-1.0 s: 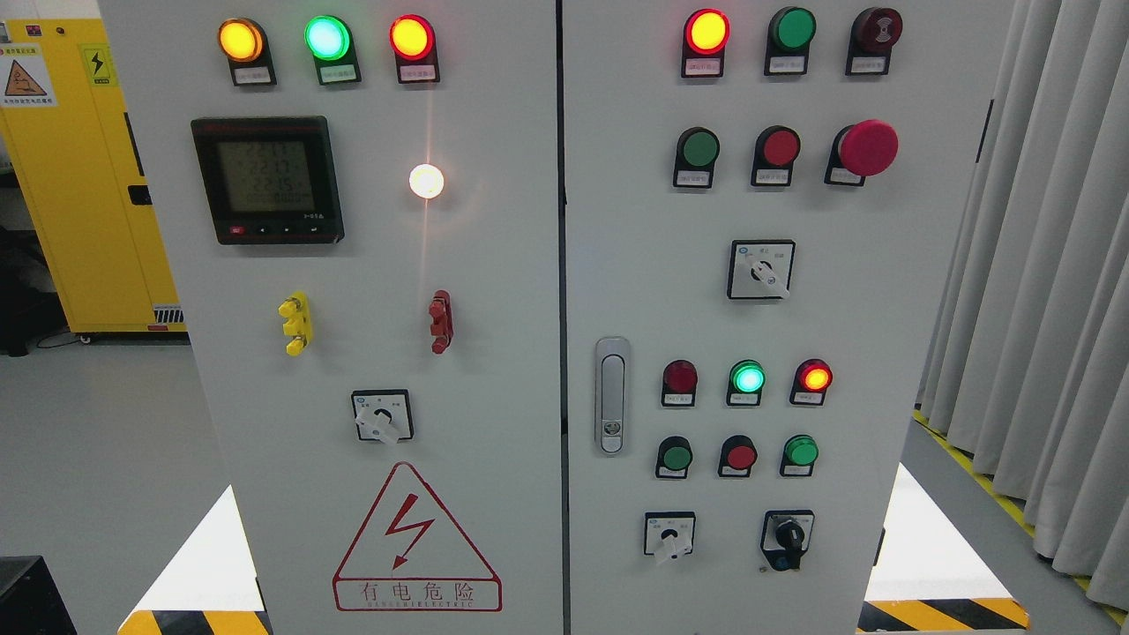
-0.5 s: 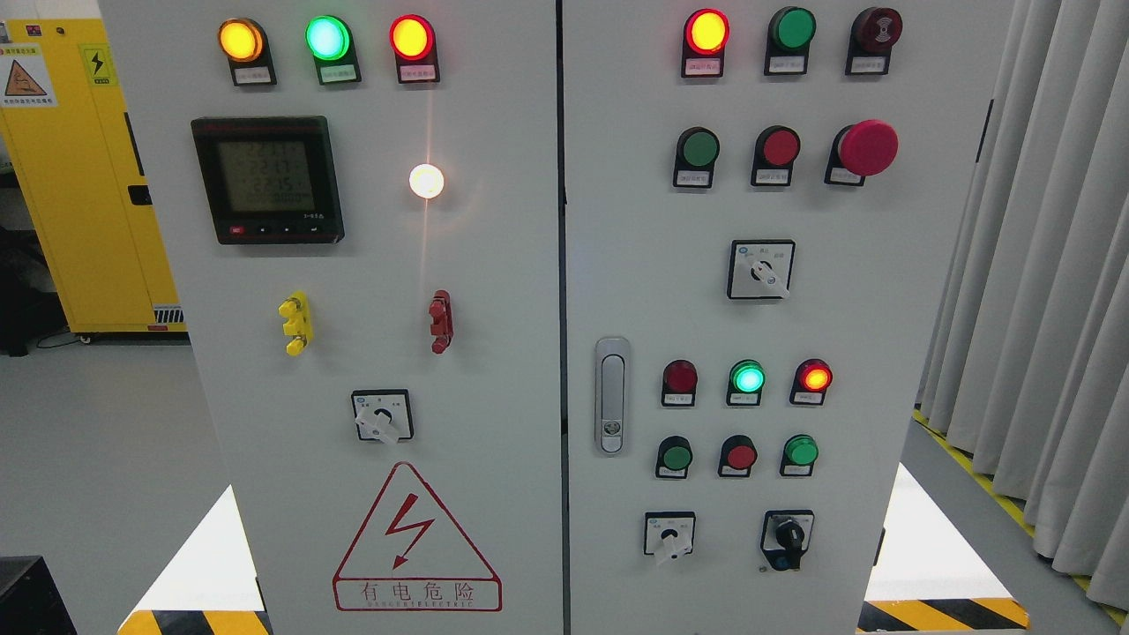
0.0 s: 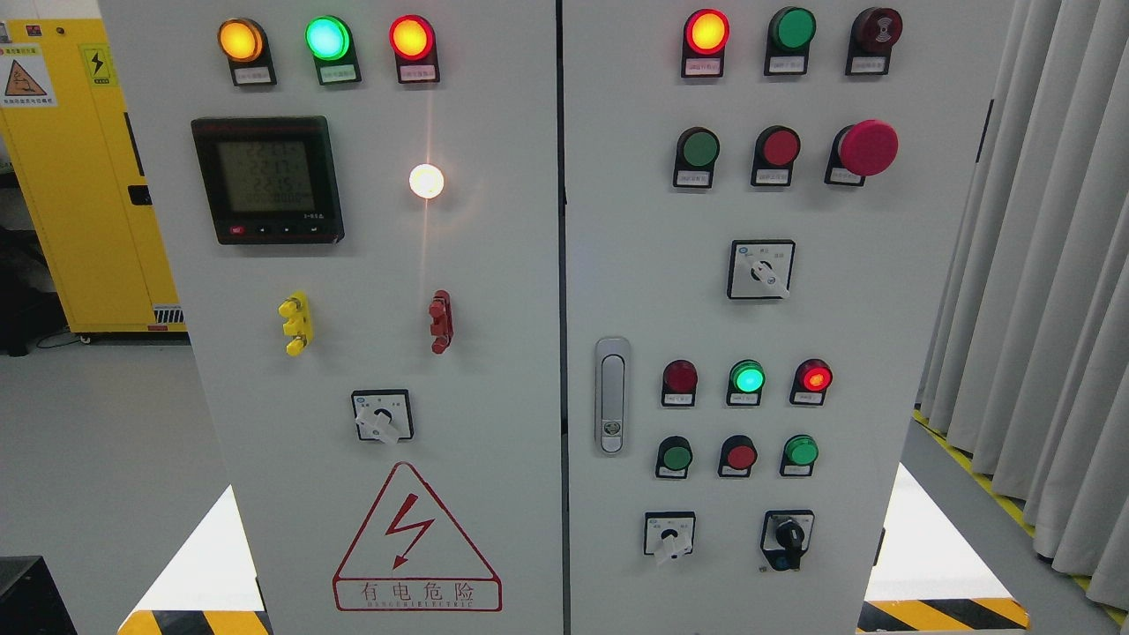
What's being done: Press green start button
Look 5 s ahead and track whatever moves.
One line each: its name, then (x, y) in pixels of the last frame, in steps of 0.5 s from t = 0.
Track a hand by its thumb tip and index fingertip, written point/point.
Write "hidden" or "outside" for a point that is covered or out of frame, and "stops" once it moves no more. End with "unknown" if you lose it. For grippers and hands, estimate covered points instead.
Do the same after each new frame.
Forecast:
robot hand: outside outside outside (675, 633)/(690, 601) (687, 633)/(700, 558) (710, 609)/(714, 514) (712, 573)/(710, 480) (697, 554)/(692, 466) (684, 550)/(677, 465) stops

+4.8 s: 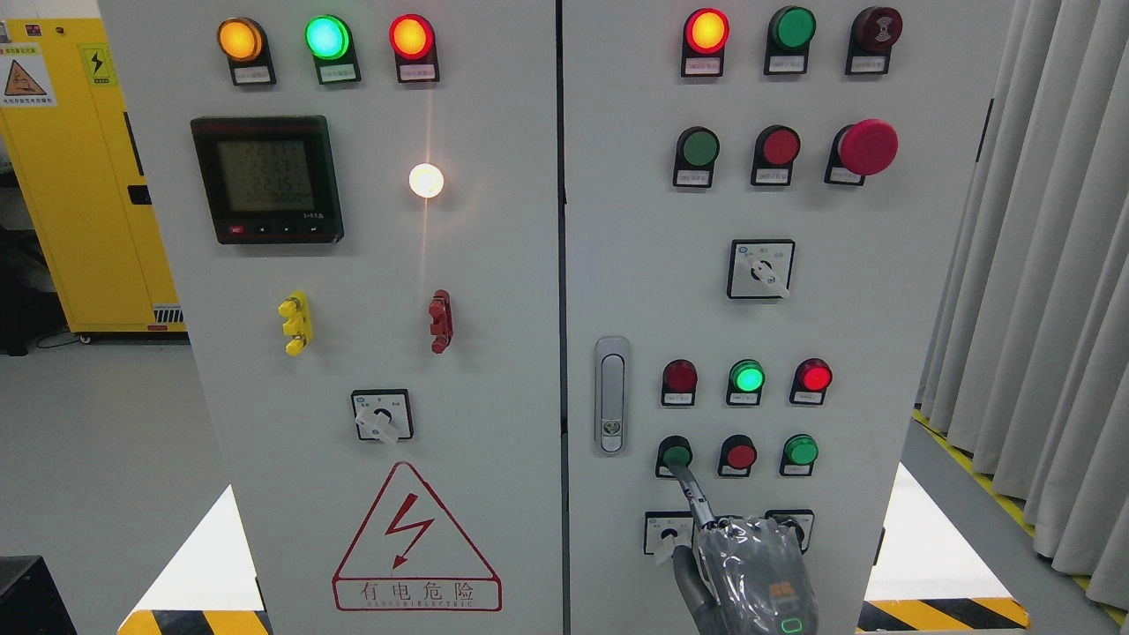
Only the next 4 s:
robot hand: (679, 549)/(674, 464) (678, 546)/(671, 462) (676, 544)/(669, 461) (688, 545)/(683, 462) (701, 542)/(697, 457) (693, 549)/(700, 461) (683, 588)/(713, 495) (678, 608)/(716, 509) (676, 617)/(716, 515)

